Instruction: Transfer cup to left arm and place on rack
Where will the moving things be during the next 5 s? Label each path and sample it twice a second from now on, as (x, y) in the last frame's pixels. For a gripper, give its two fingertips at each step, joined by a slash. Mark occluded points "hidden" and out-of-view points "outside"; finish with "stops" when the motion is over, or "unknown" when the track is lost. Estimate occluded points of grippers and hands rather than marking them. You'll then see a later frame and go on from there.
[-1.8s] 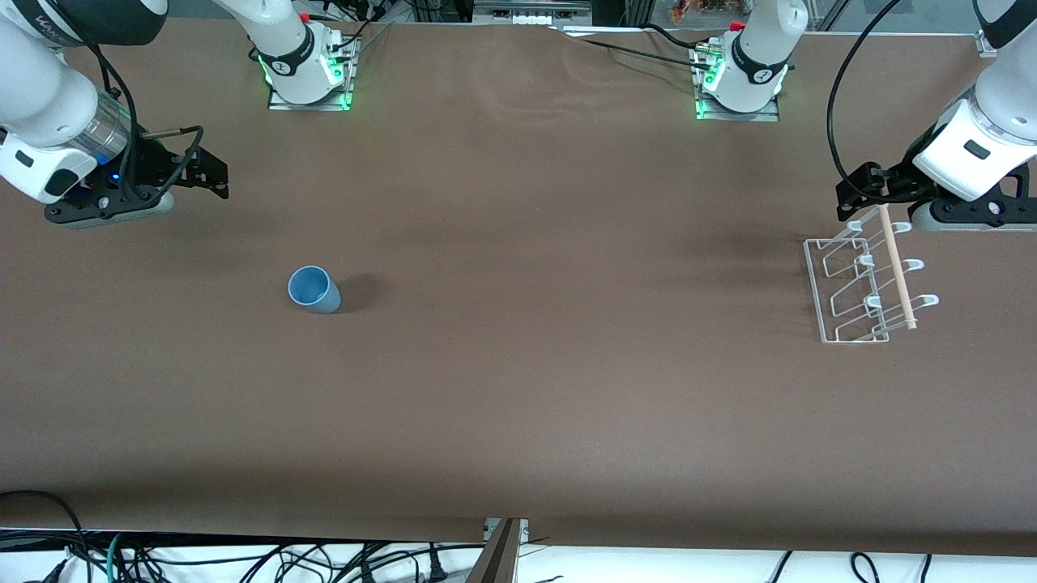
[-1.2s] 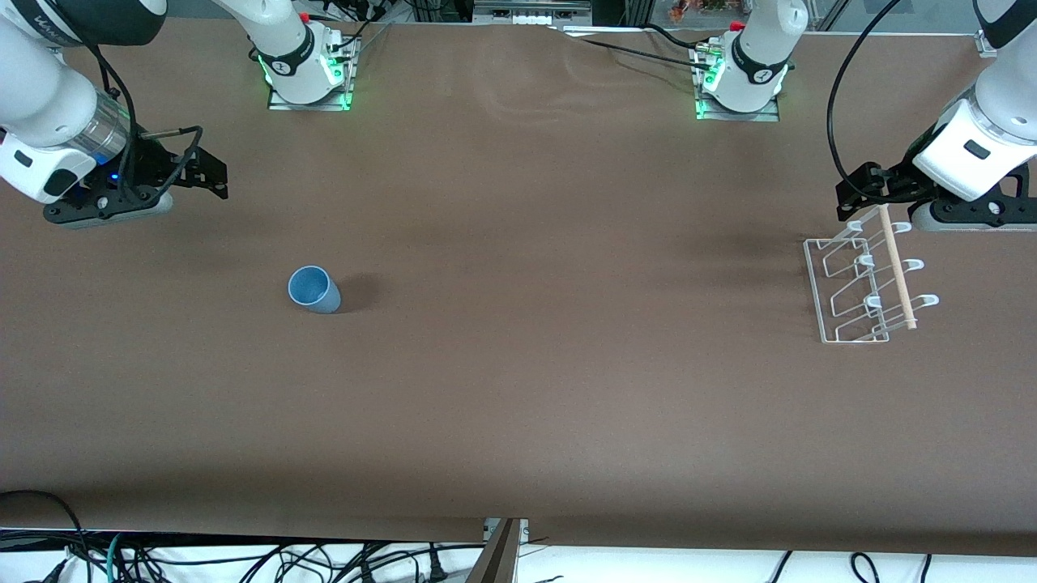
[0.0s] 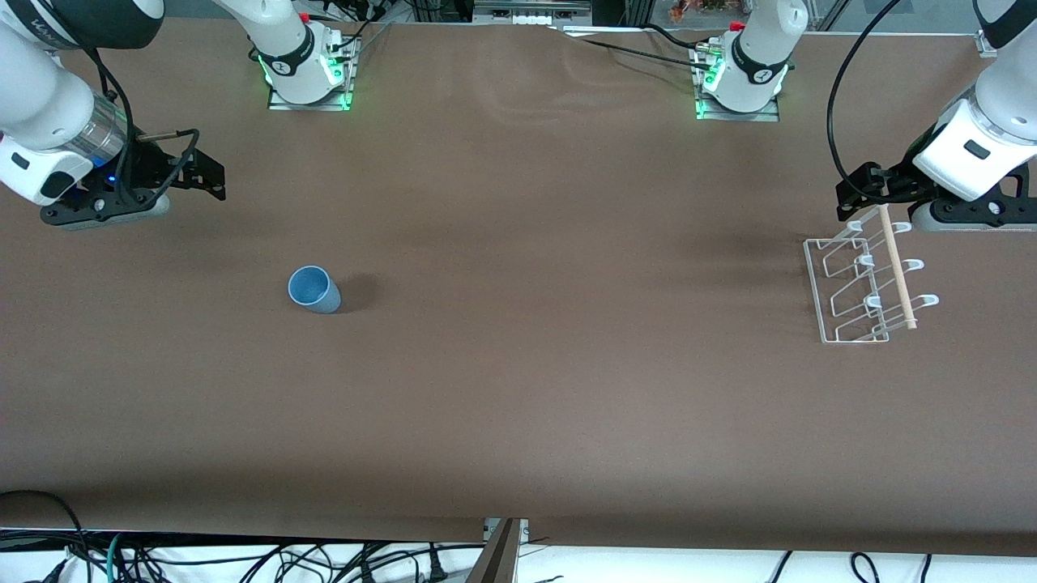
blue plastic cup: (314, 290) (314, 290) (314, 290) (314, 290) (314, 290) (314, 290) (319, 290) (351, 292) (384, 294) (433, 292) (514, 273)
robot's right gripper: (161, 205)/(220, 196) (159, 206)/(218, 198) (171, 217)/(228, 210) (218, 262)/(269, 255) (260, 294)/(306, 286) (270, 300)/(314, 292) (288, 301)/(317, 295) (303, 300)/(305, 300) (336, 307)/(338, 307) (416, 291)/(418, 291) (499, 275)/(501, 276)

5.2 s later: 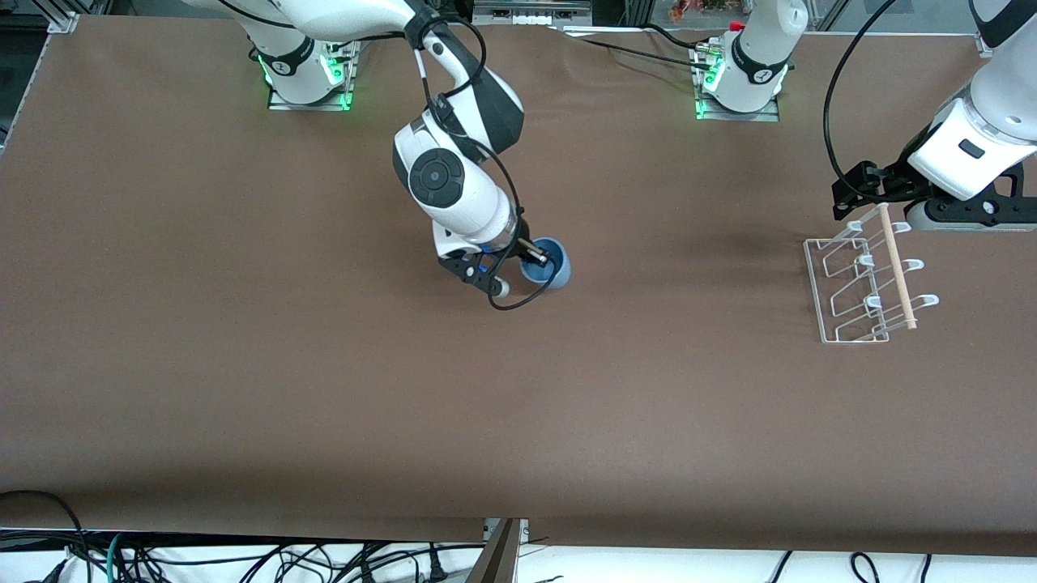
blue plastic cup: (546, 262) (587, 253) (611, 243) (629, 228) (635, 222) (635, 222) (634, 223) (644, 221) (656, 219) (682, 220) (752, 240)
robot's left gripper: (837, 214)/(901, 215) (837, 214)/(901, 215) (820, 212)/(880, 215) (747, 216)/(787, 231) (711, 199)/(730, 248) (673, 192)/(673, 249) (647, 200)/(643, 256) (641, 205)/(636, 250) (645, 203)/(639, 248) (694, 204)/(688, 250) (766, 220)/(766, 265)
robot's right gripper: (529, 258)/(531, 259) (574, 242)/(575, 244) (599, 231)/(601, 233) (624, 207)/(625, 208) (624, 207)/(625, 209) (624, 207)/(625, 209) (623, 206)/(625, 208) (620, 208)/(621, 209) (599, 197)/(621, 221) (482, 241)/(508, 284) (327, 283)/(339, 334)

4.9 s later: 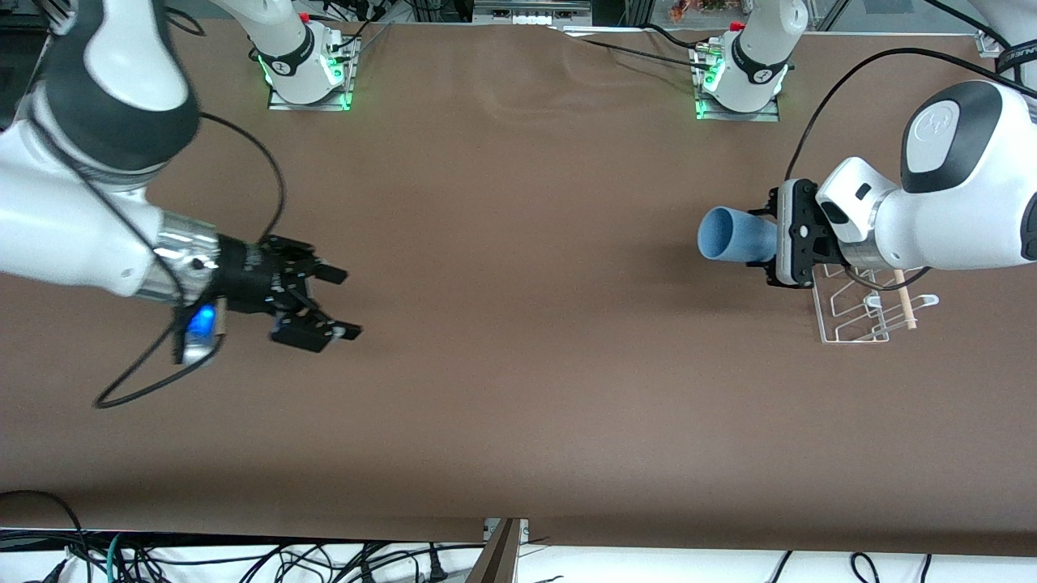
blue plastic cup: (737, 236) (821, 255) (854, 245) (886, 234) (893, 234) (886, 240) (866, 256) hidden hidden hidden hidden
robot's left gripper: (751, 217)/(751, 262) (843, 232)/(853, 276) (890, 232)/(910, 273) (890, 236)/(912, 274) (903, 209)/(925, 244) (882, 219)/(903, 251) (873, 233)/(892, 265) (868, 233)/(901, 269) (860, 226)/(919, 251) (842, 238)/(913, 255) (854, 243)/(921, 256)
robot's right gripper: (348, 280)/(361, 331) (259, 253)/(281, 293) (193, 237)/(221, 265) (173, 193)/(225, 202) (164, 197)/(222, 199) (157, 197)/(216, 198) (164, 196)/(224, 195) (163, 205)/(223, 204) stops

